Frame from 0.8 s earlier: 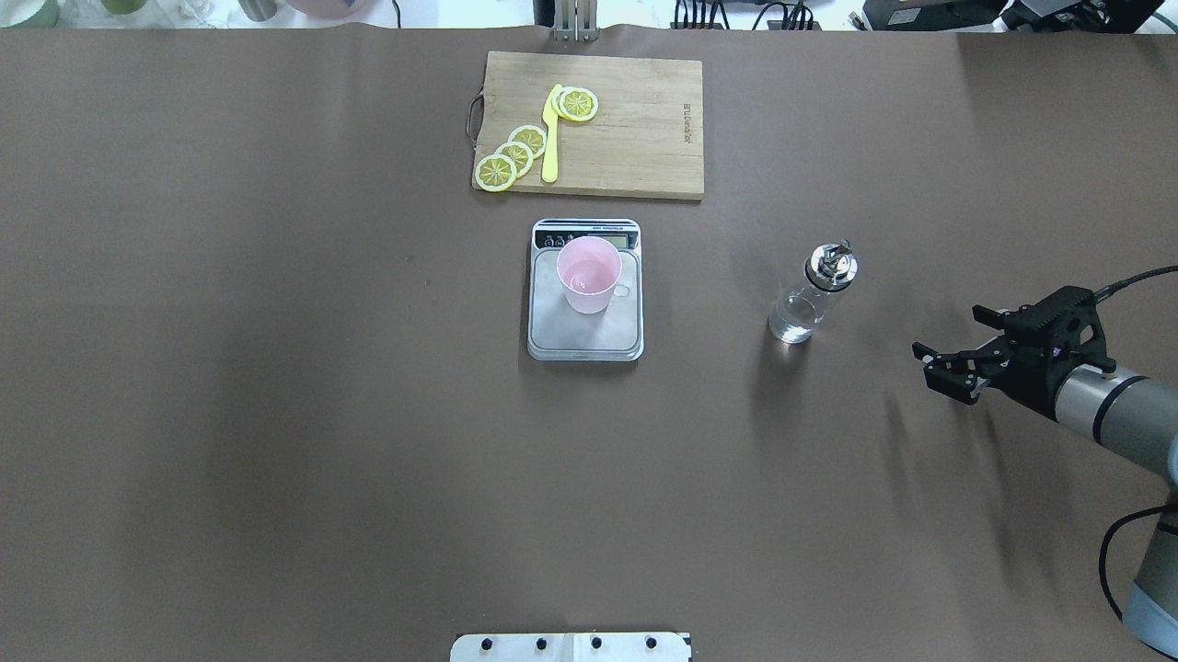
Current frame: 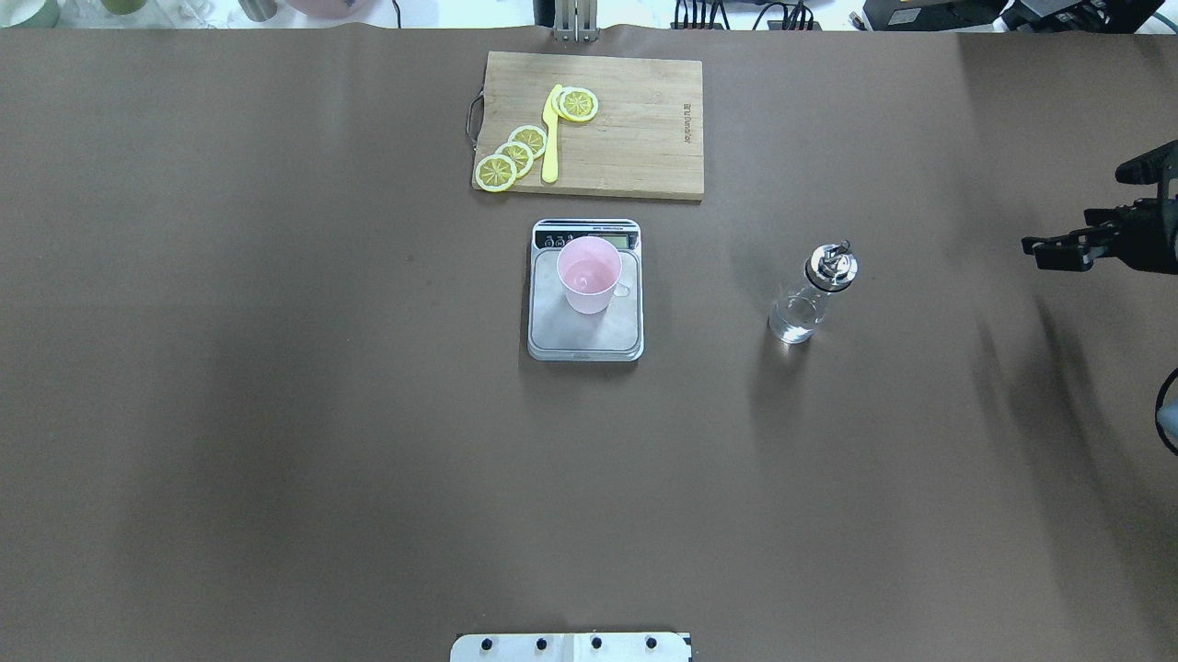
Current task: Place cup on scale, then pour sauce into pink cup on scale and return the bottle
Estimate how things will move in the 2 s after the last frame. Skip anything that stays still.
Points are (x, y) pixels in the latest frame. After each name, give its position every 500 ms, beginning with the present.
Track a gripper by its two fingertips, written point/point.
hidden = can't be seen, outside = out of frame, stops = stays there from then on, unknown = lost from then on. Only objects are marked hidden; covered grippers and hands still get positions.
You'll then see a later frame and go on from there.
robot's right gripper: (1024, 245)/(1083, 219) (1113, 165)/outside outside outside outside

